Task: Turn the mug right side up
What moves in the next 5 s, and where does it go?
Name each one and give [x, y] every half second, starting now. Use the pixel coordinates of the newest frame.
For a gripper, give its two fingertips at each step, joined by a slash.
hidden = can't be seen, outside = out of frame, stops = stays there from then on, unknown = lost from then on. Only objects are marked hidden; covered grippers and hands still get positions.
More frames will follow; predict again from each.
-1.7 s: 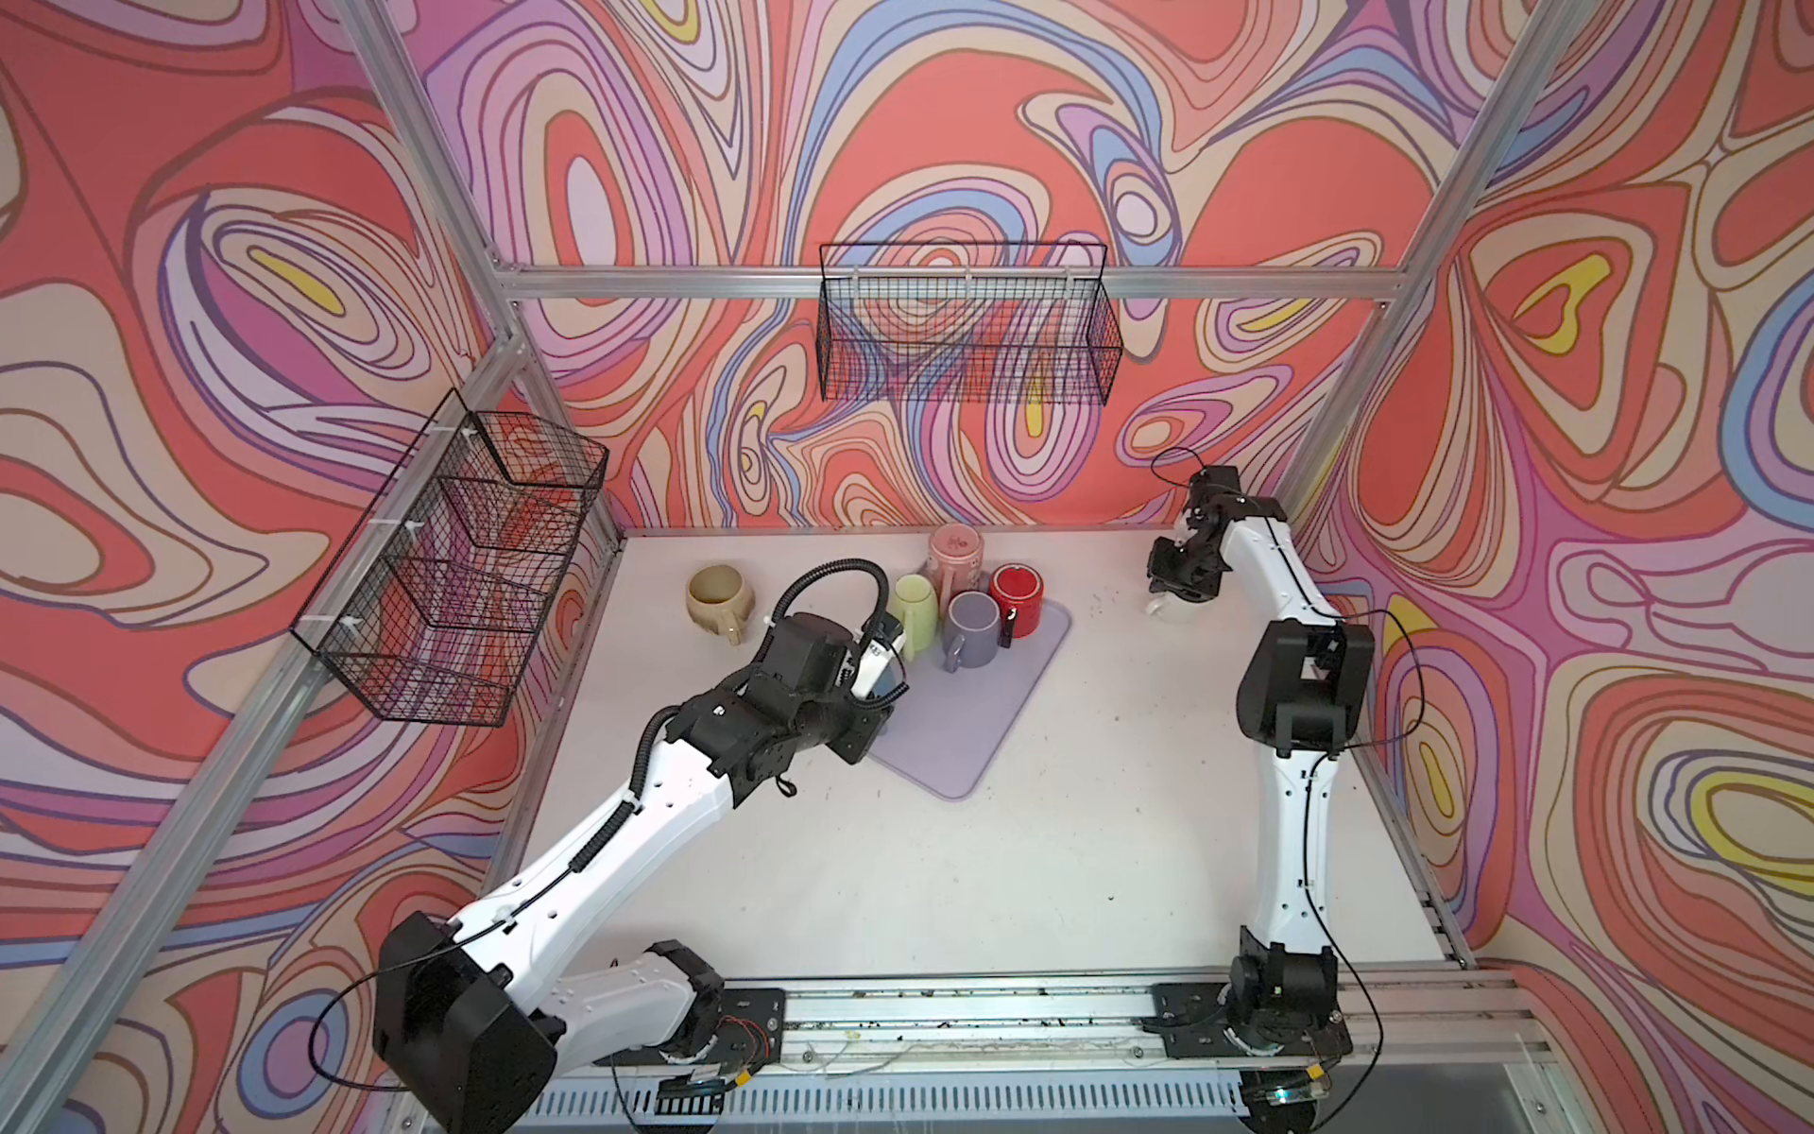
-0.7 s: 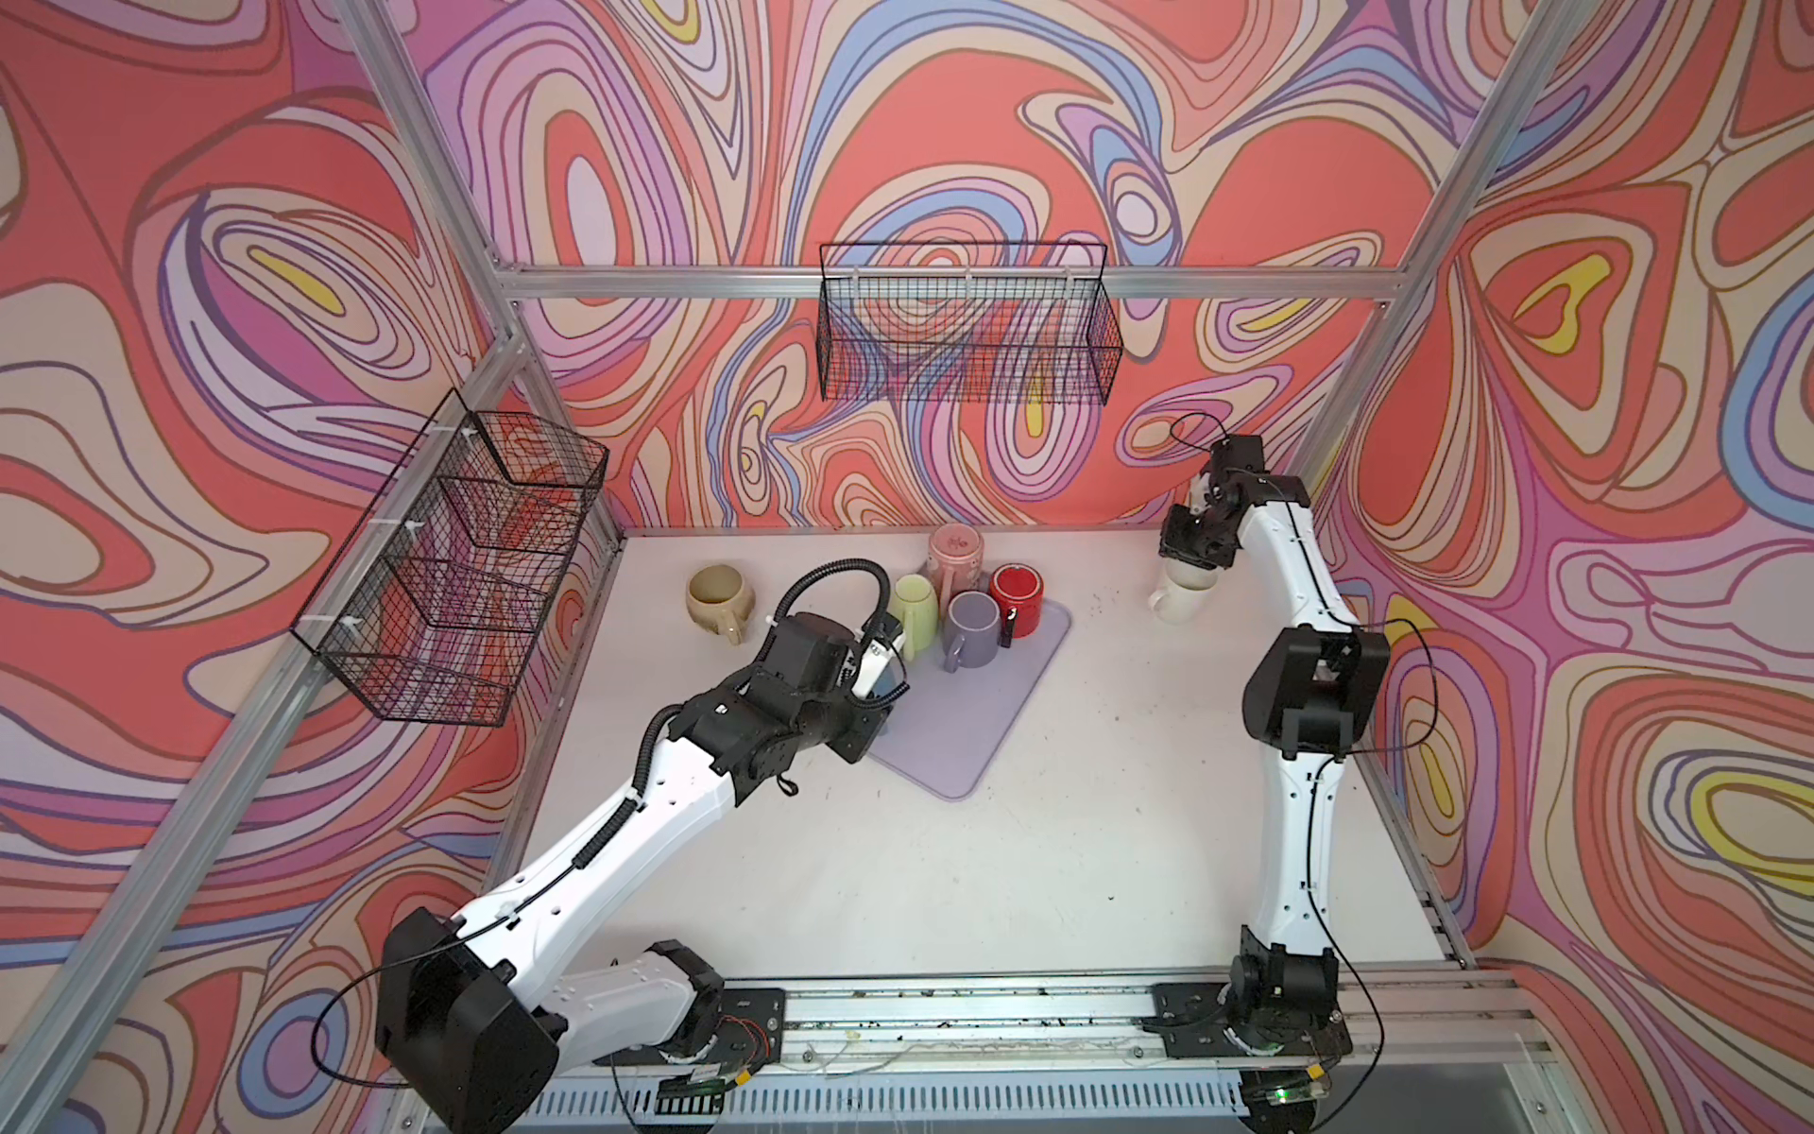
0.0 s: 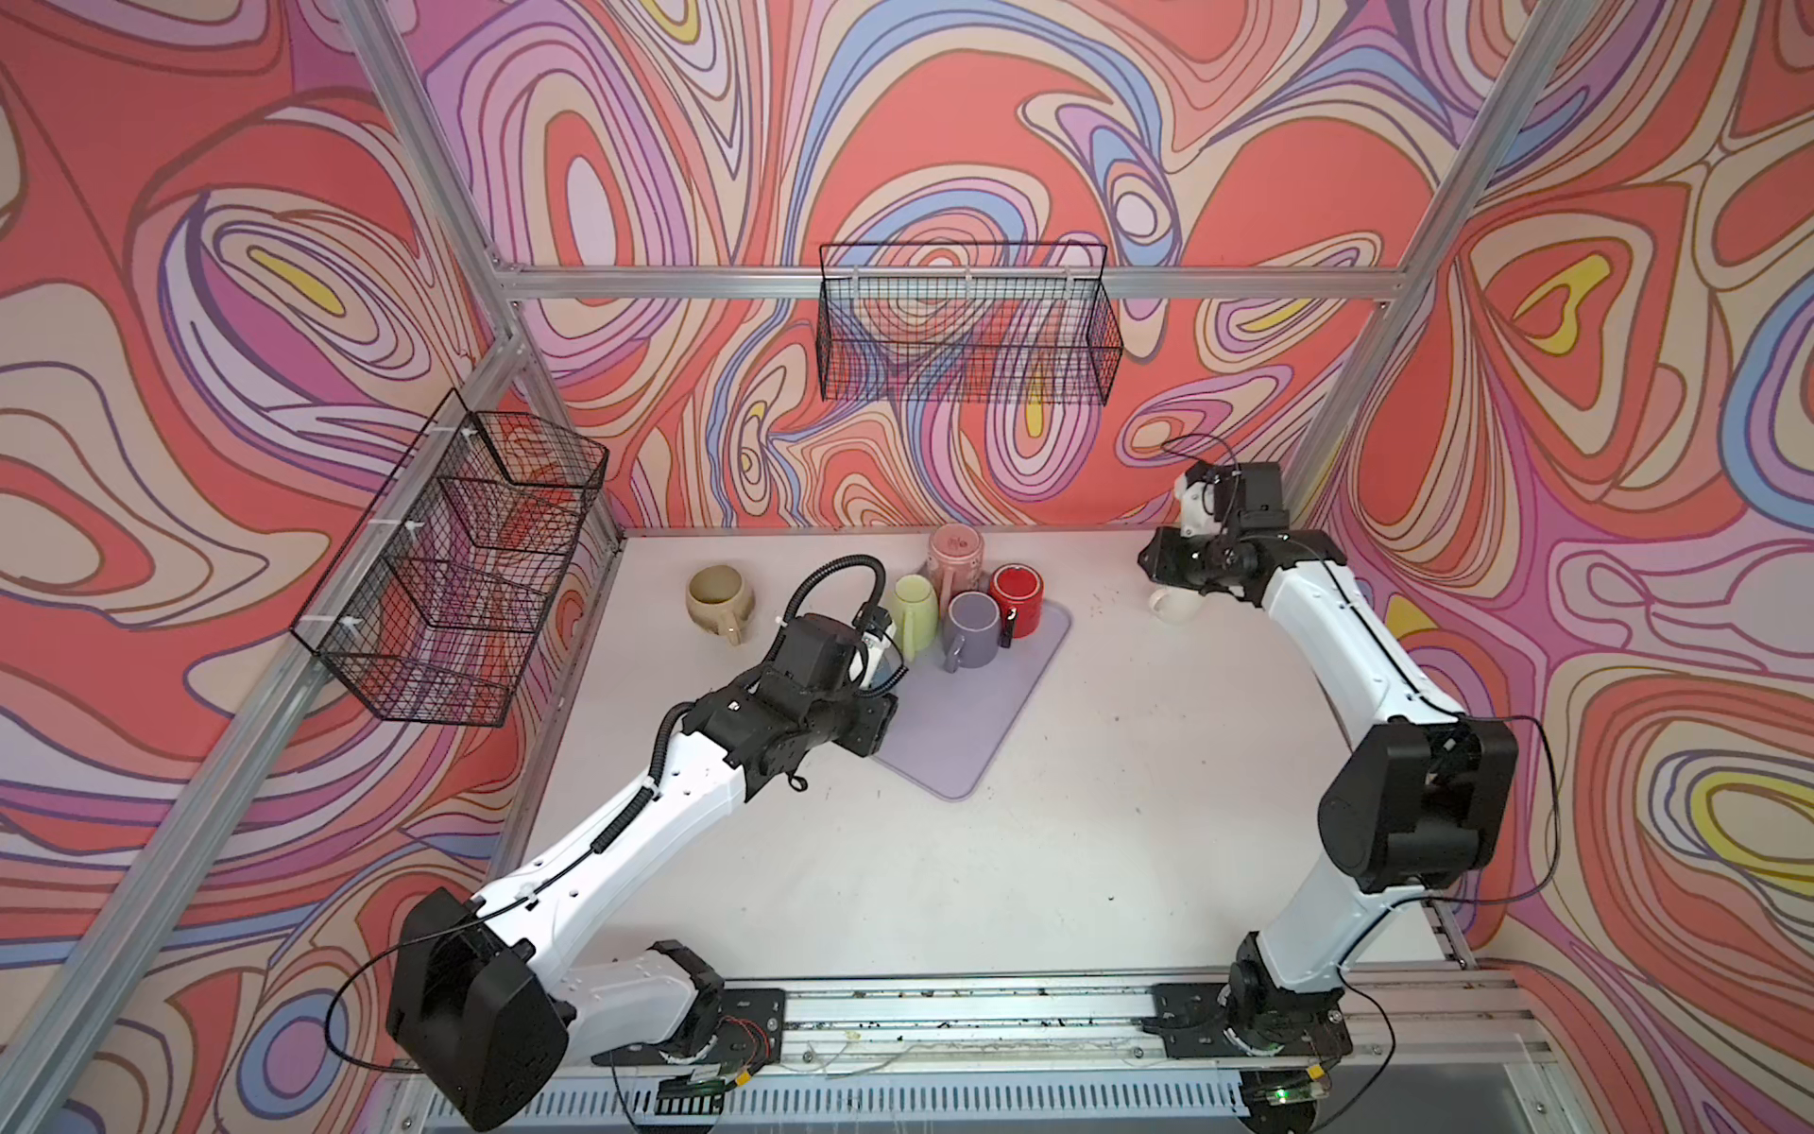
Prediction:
robot's left gripper: [856, 688]/[894, 708] [778, 678]/[819, 680] [768, 701]/[807, 699] stops
robot's right gripper: [1140, 558]/[1156, 561] [1001, 623]/[1024, 617] [883, 716]/[914, 699] [856, 726]/[889, 713] [861, 728]/[887, 718] [861, 724]/[883, 716] [864, 721]/[881, 715] [884, 730]/[895, 724] [894, 748]/[918, 732] [901, 740]/[912, 733] [912, 731]/[917, 728]

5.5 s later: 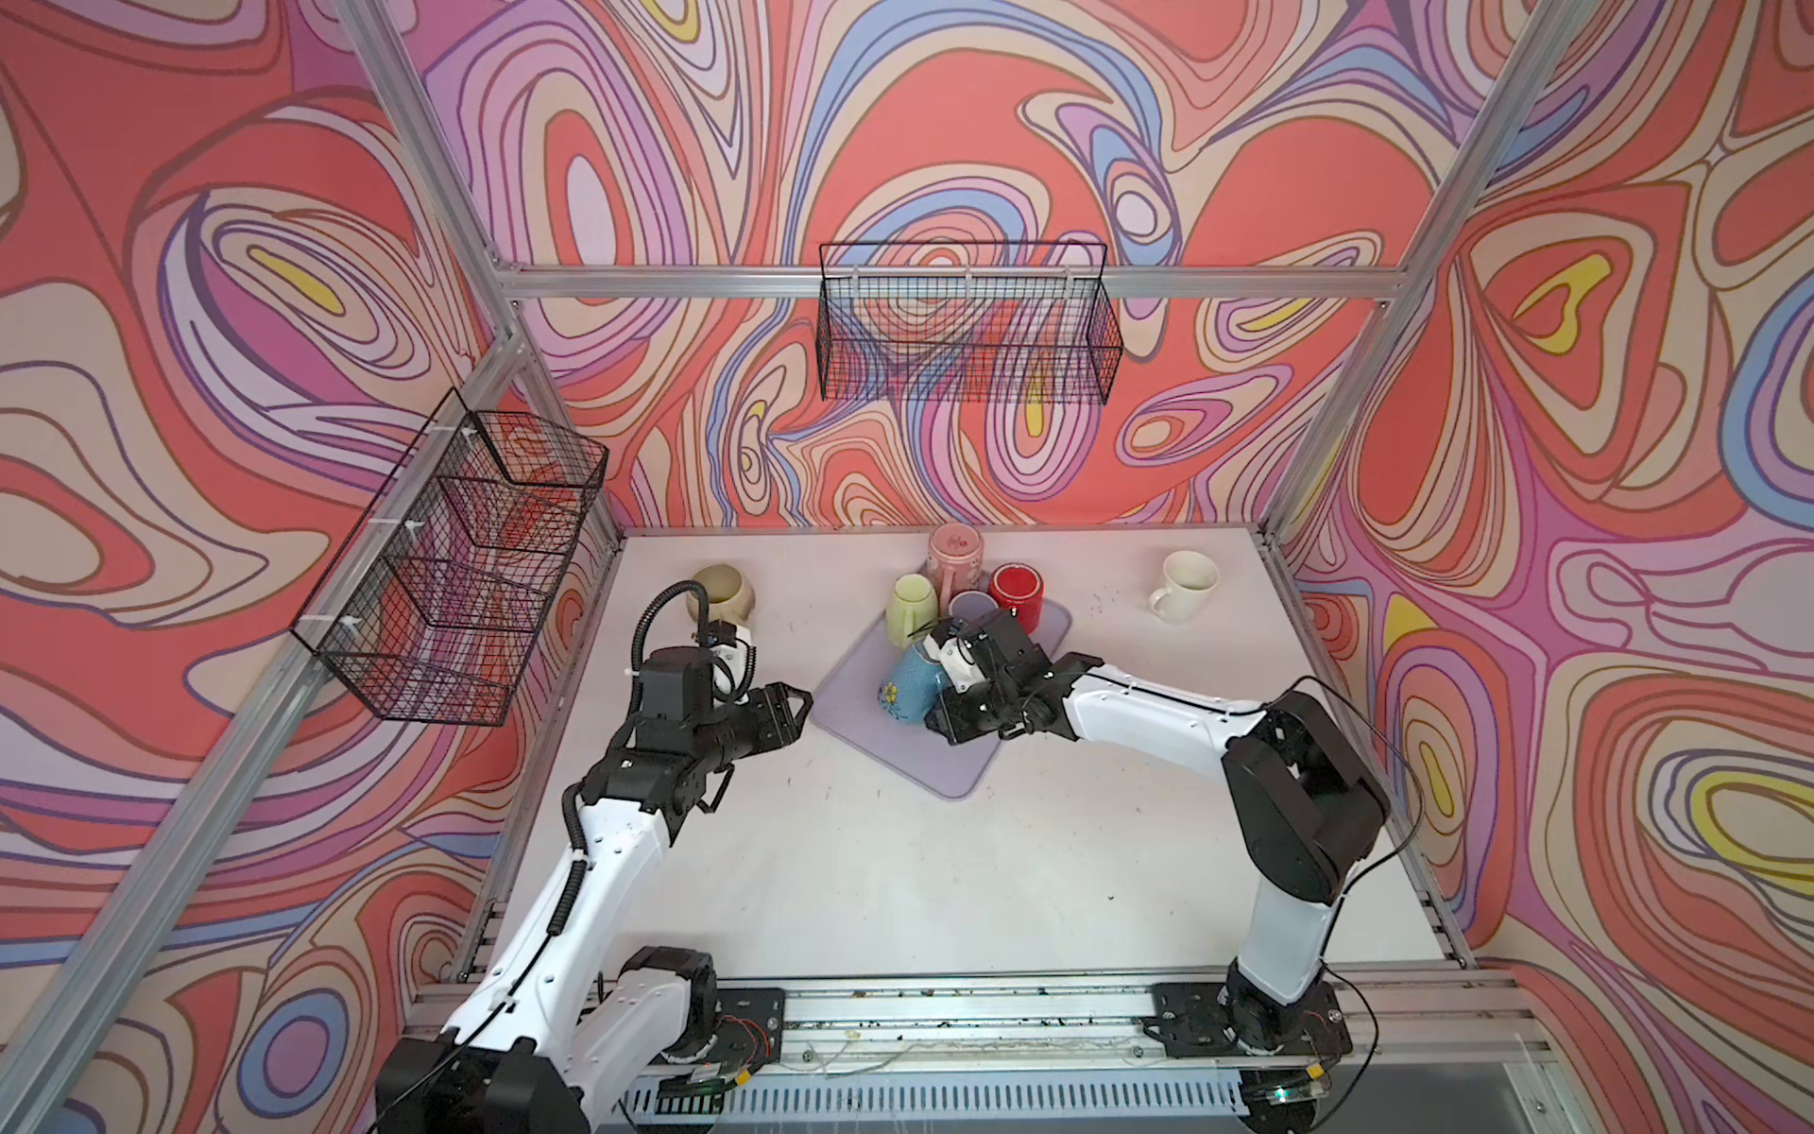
blue patterned mug: [913, 686] [941, 644] [952, 616] [952, 601] [950, 598] [946, 598] [943, 597] stops
robot's left gripper: [779, 708]/[810, 700] [819, 686]/[844, 678] [862, 662]/[878, 656] [882, 643]/[896, 638] [906, 619]/[919, 615] [920, 605]/[931, 601] [926, 604]/[936, 602] stops
robot's right gripper: [928, 722]/[933, 720] [945, 683]/[949, 683] [951, 656]/[953, 656] [948, 646]/[950, 646] [947, 642]/[948, 642] [938, 649]/[939, 649] [934, 646]/[935, 647] stops

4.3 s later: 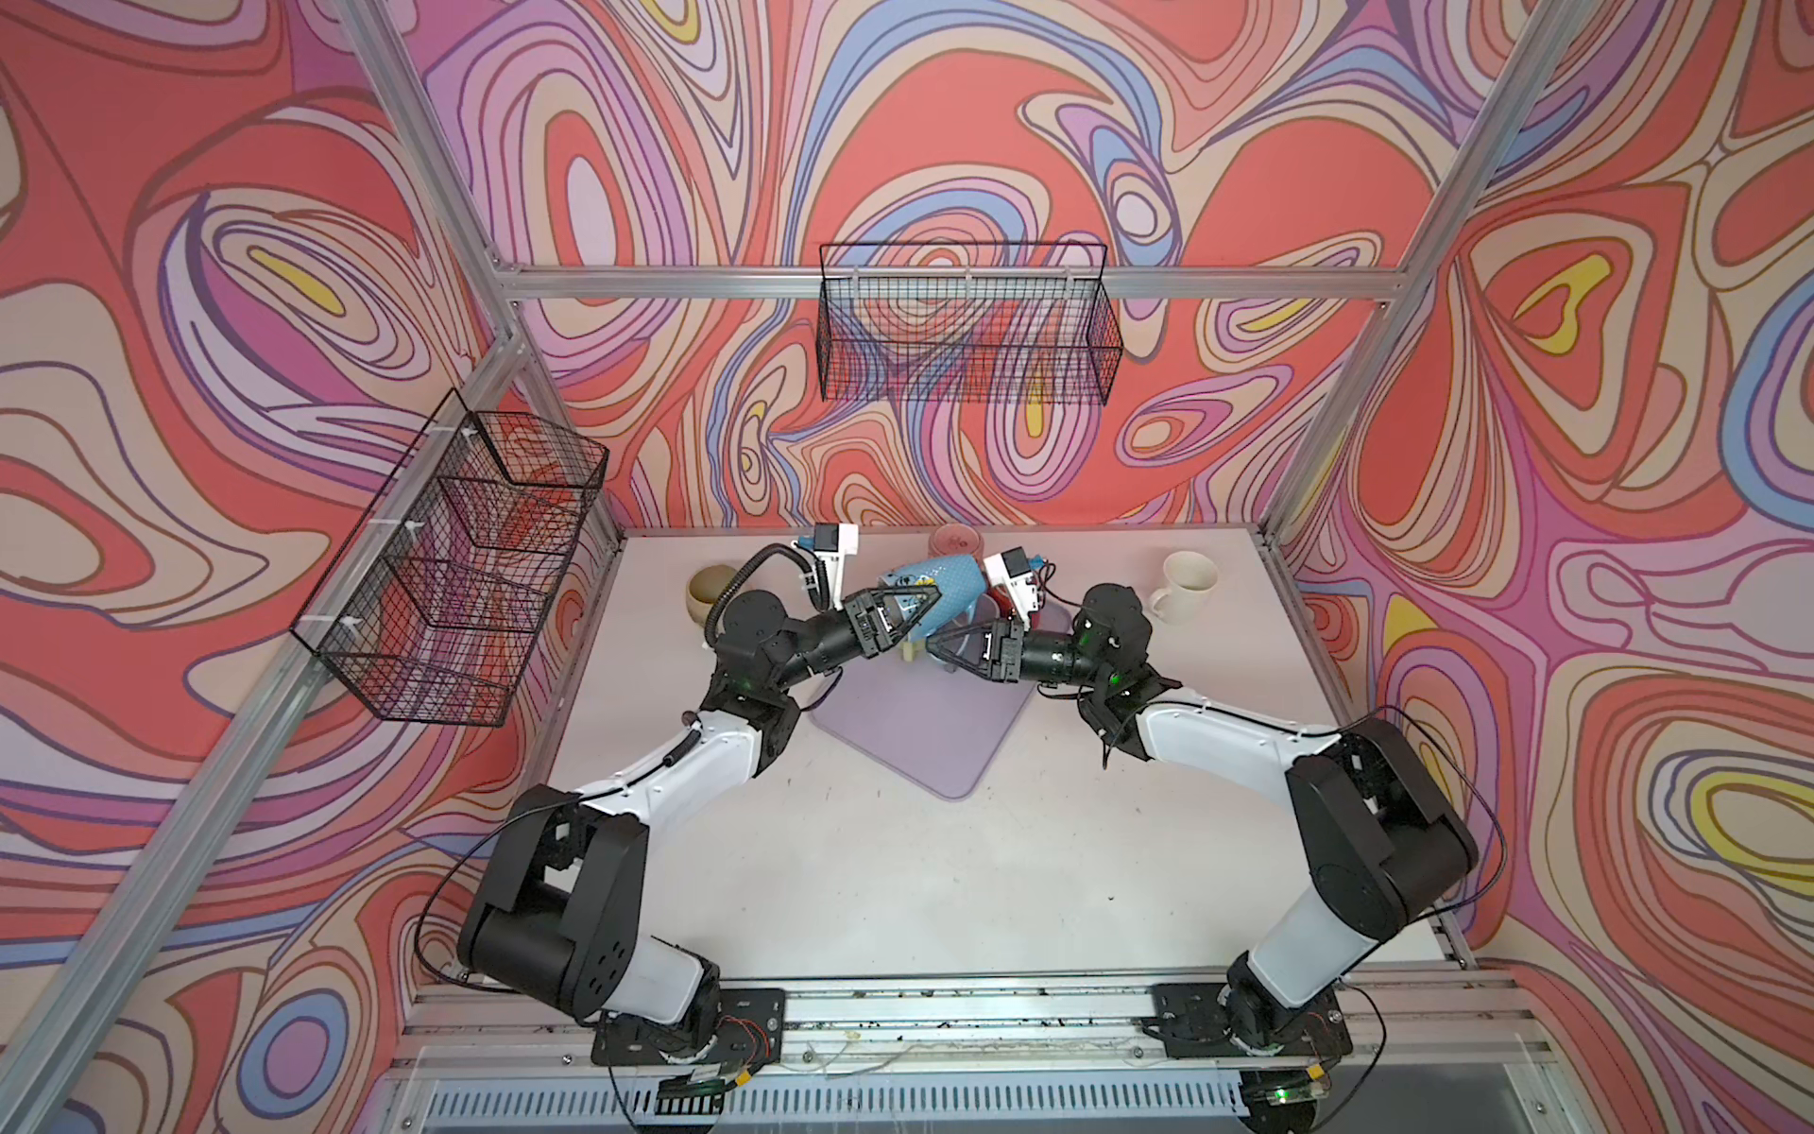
blue patterned mug: [938, 593] [932, 596] [926, 600] [915, 603] [897, 604] [859, 593] [821, 582] [789, 572] [782, 570] [782, 581] [779, 585]
robot's left gripper: [936, 593]/[937, 593] [934, 594]/[935, 594] [926, 596]/[927, 596] [918, 601]/[919, 601] [904, 600]/[907, 600] [876, 595]/[880, 595] [829, 584]/[834, 584] [815, 565]/[820, 566] [808, 564]/[813, 566] [806, 580]/[810, 582] [805, 582]/[809, 584]
robot's right gripper: [927, 642]/[928, 643] [926, 641]/[928, 641] [927, 639]/[931, 638] [933, 644]/[939, 644] [943, 641]/[951, 641] [948, 650]/[956, 651] [952, 663]/[961, 663] stops

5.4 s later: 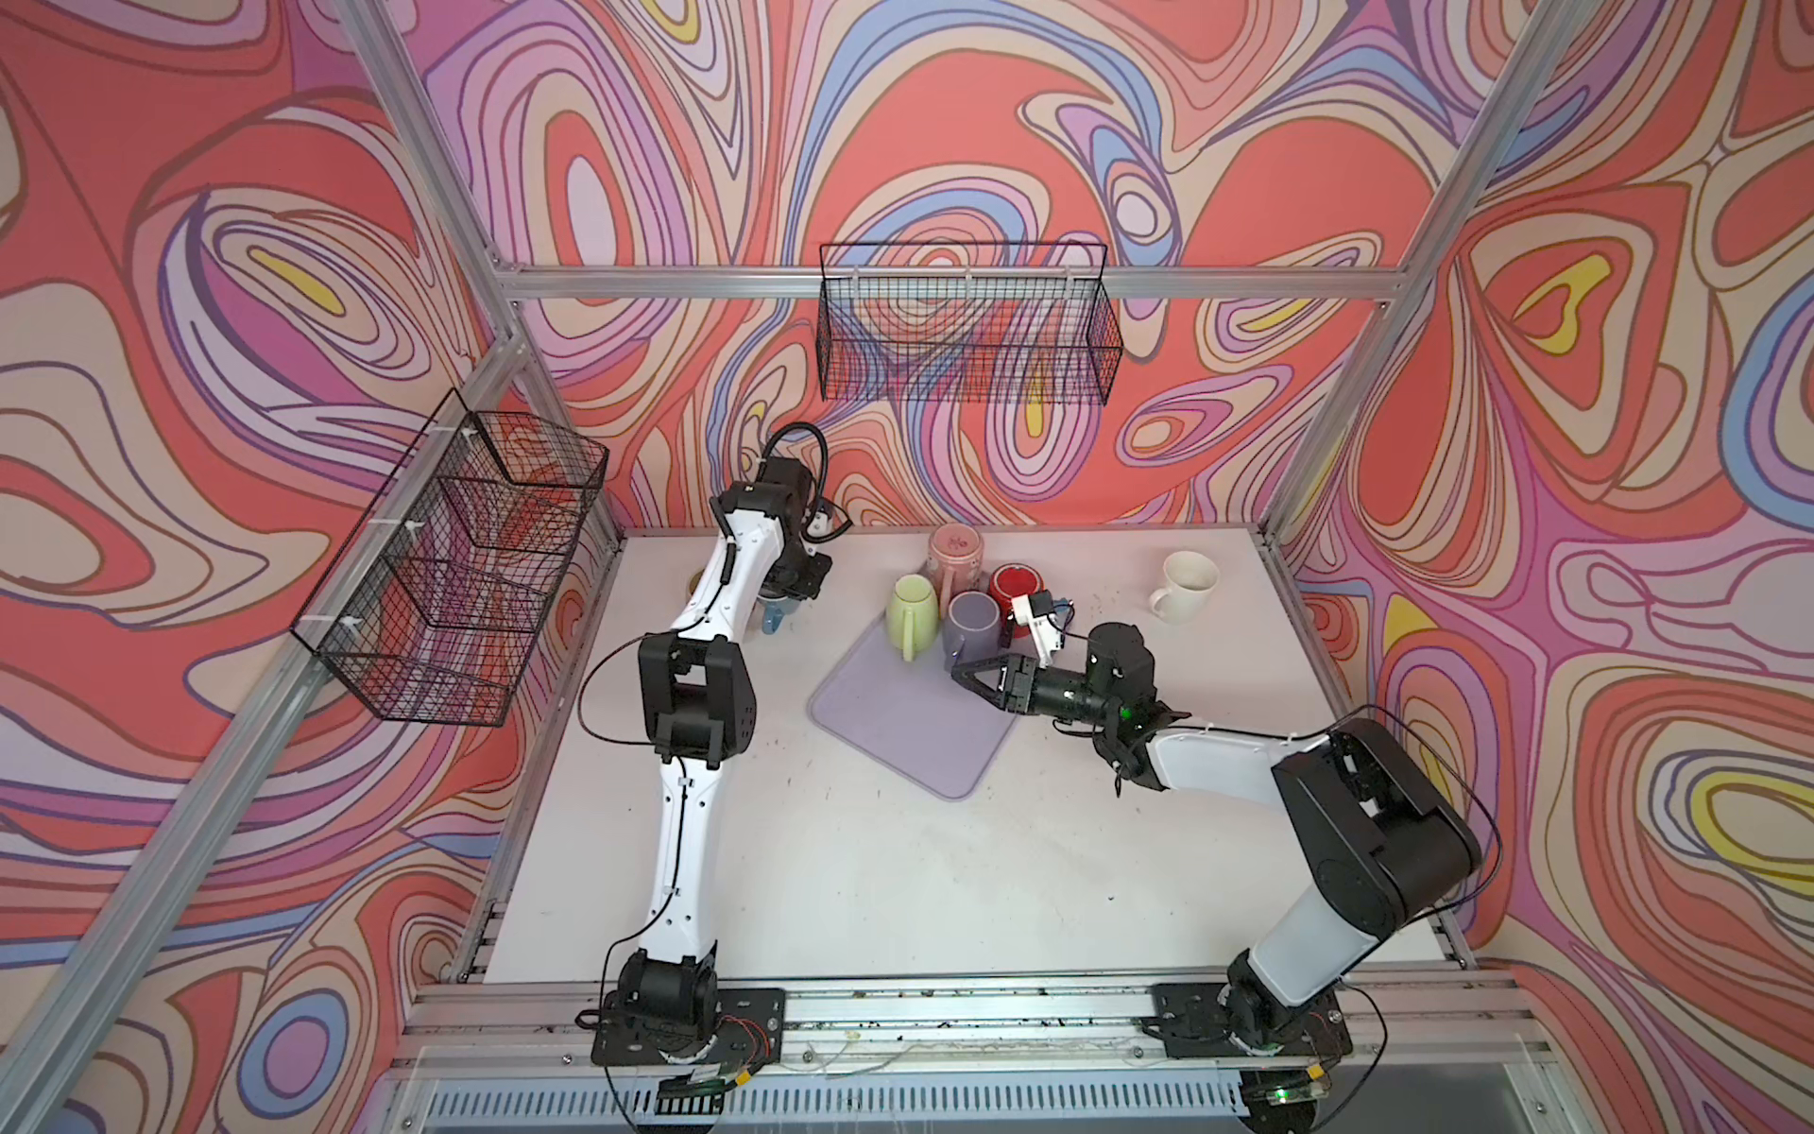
robot's left gripper: [802, 593]/[806, 594] [802, 590]/[806, 592] [803, 592]/[807, 594] [801, 594]/[805, 595] [802, 595]/[806, 596] [798, 589]/[807, 592] [798, 584]/[807, 587] [796, 575]/[808, 578] [794, 553]/[810, 558] [784, 549]/[811, 557] [837, 625]/[873, 635]
robot's right gripper: [952, 671]/[961, 674] [952, 675]/[961, 677] [951, 677]/[960, 680] [949, 683]/[958, 686] [948, 683]/[957, 687] [948, 683]/[957, 686] [948, 682]/[956, 686] [948, 682]/[956, 685] [947, 681]/[956, 685] [947, 684]/[957, 688] [984, 662]/[1004, 663]

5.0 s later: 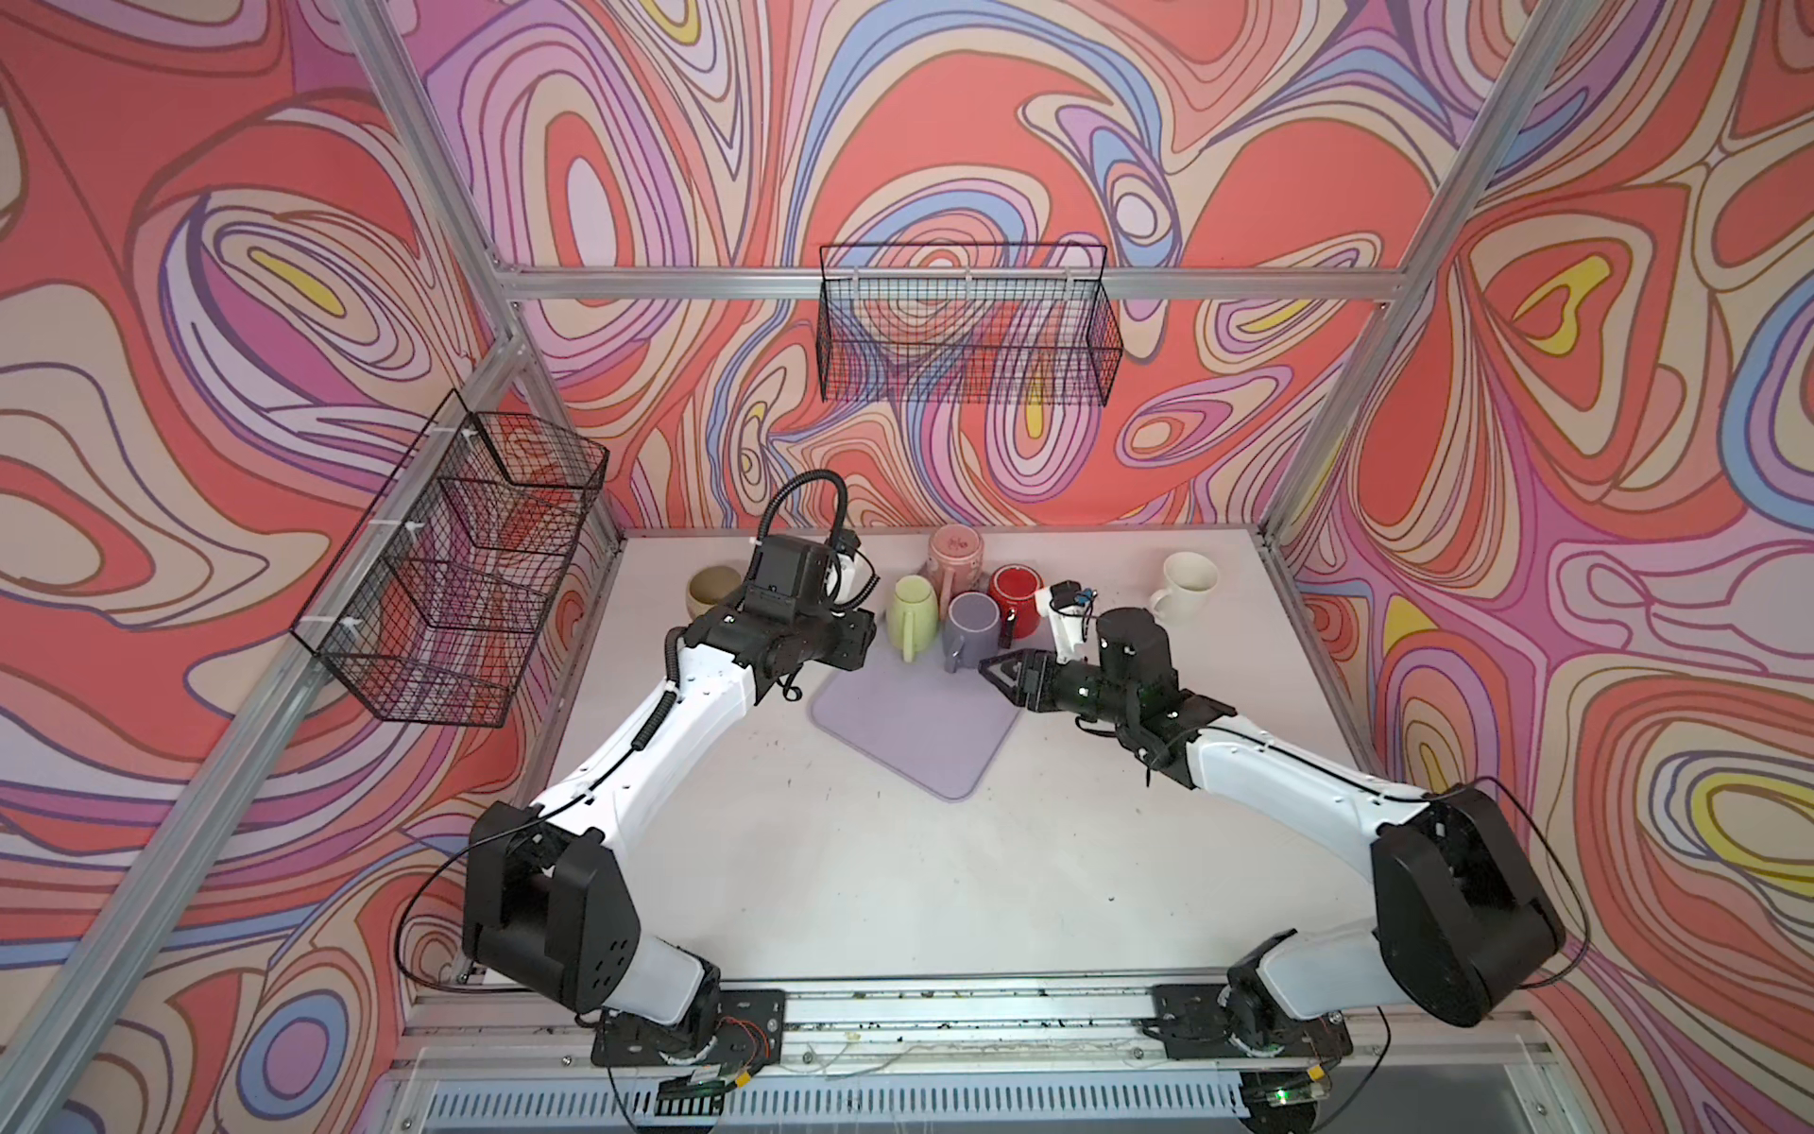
light green mug: [913, 612] [913, 612] [913, 612] [913, 612] [908, 621] [896, 642] [887, 660] [888, 667] stops
robot's left gripper: [838, 620]/[872, 630] [852, 647]/[897, 654] [881, 638]/[922, 643] [899, 630]/[930, 633] [903, 643]/[912, 644] [891, 664]/[898, 665] [874, 699]/[887, 702] [868, 699]/[895, 706] [870, 706]/[894, 713] stops
robot's right gripper: [980, 665]/[999, 666] [1032, 662]/[1061, 663] [1088, 671]/[1125, 676] [1087, 678]/[1124, 682] [1073, 674]/[1110, 678] [1068, 680]/[1103, 684] stops

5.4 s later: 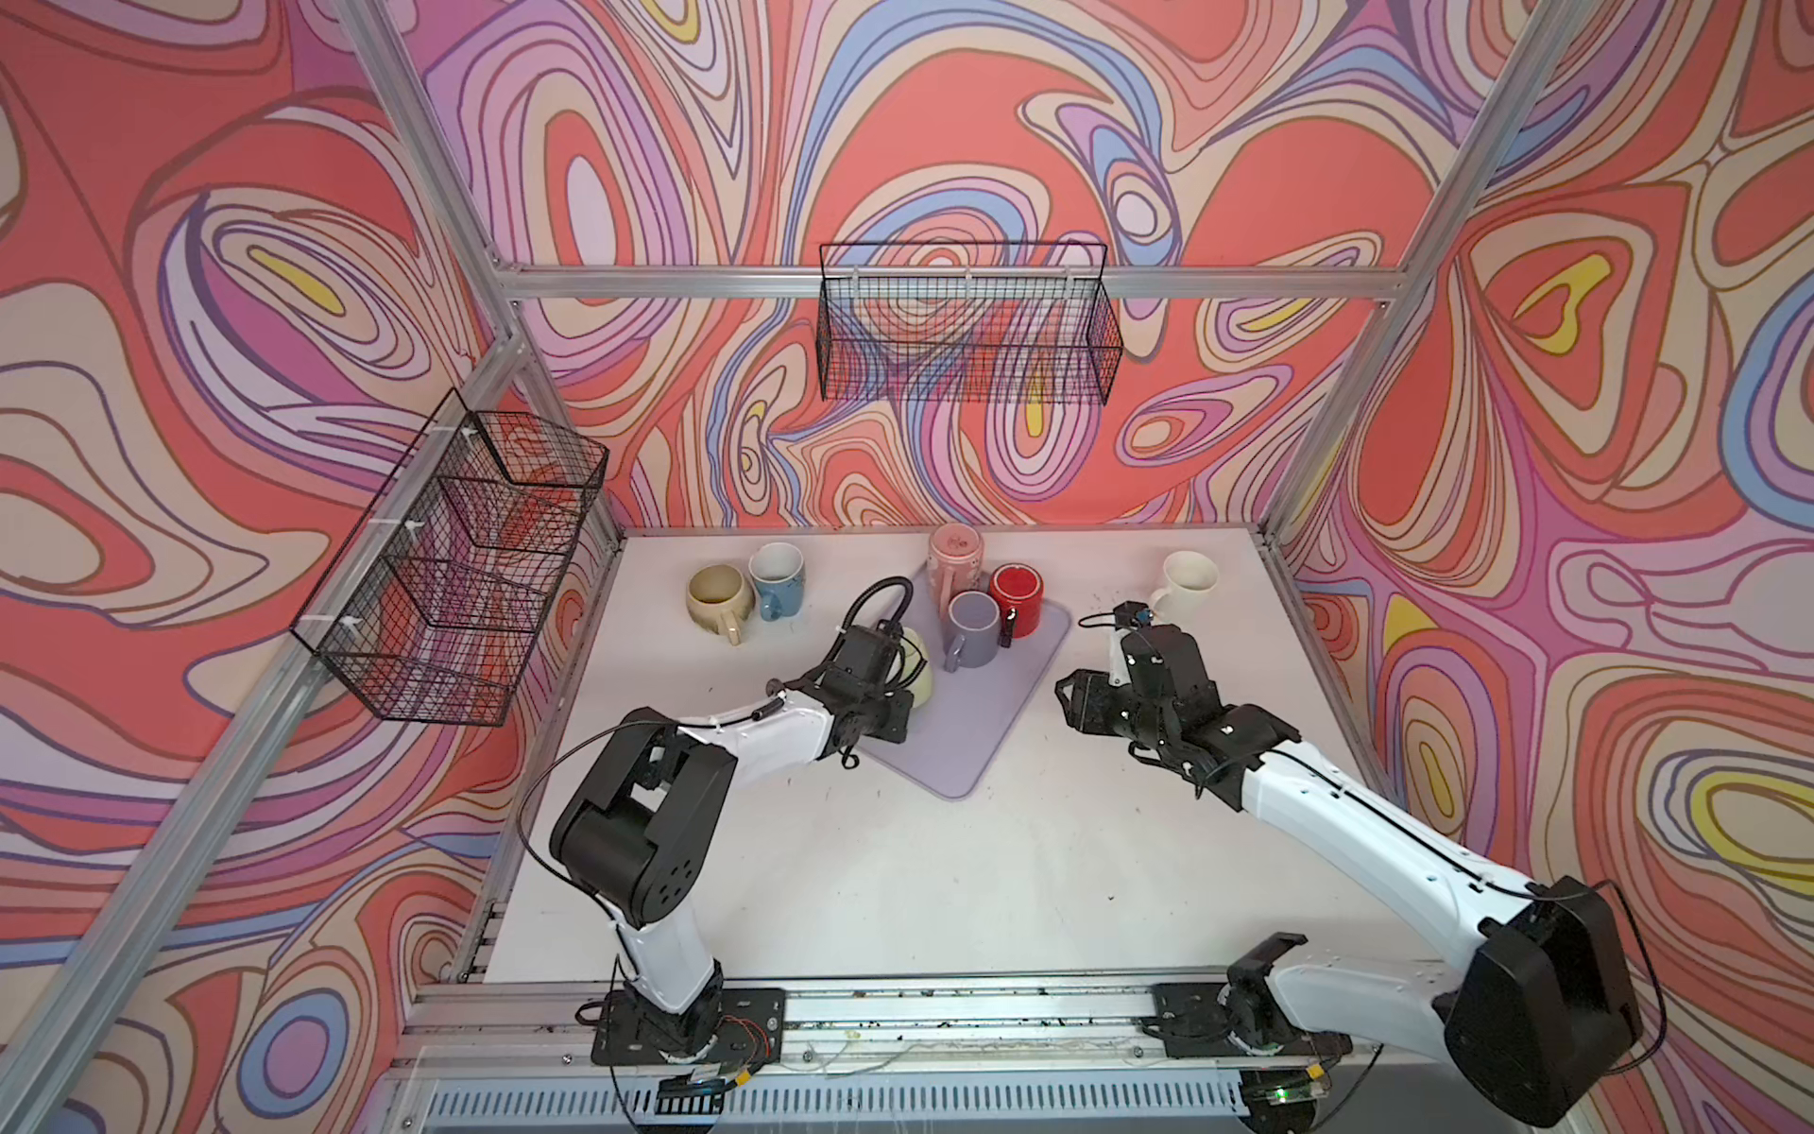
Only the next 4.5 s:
light green mug: [904, 669] [916, 649] [923, 632] [928, 622] [936, 612] [943, 605] stops
robot's left gripper: [892, 706]/[899, 708] [901, 680]/[908, 682] [904, 682]/[911, 684] [914, 663]/[920, 664] [926, 656]/[931, 658] [932, 650]/[938, 651] [938, 639]/[943, 640] stops
robot's right gripper: [1058, 687]/[1092, 691] [1056, 689]/[1087, 694] [1045, 689]/[1072, 694] [1019, 683]/[1036, 682] [998, 671]/[1009, 667] [982, 665]/[990, 658] [972, 645]/[976, 636] [962, 631]/[964, 622] [955, 621]/[955, 613] [948, 614]/[947, 611]

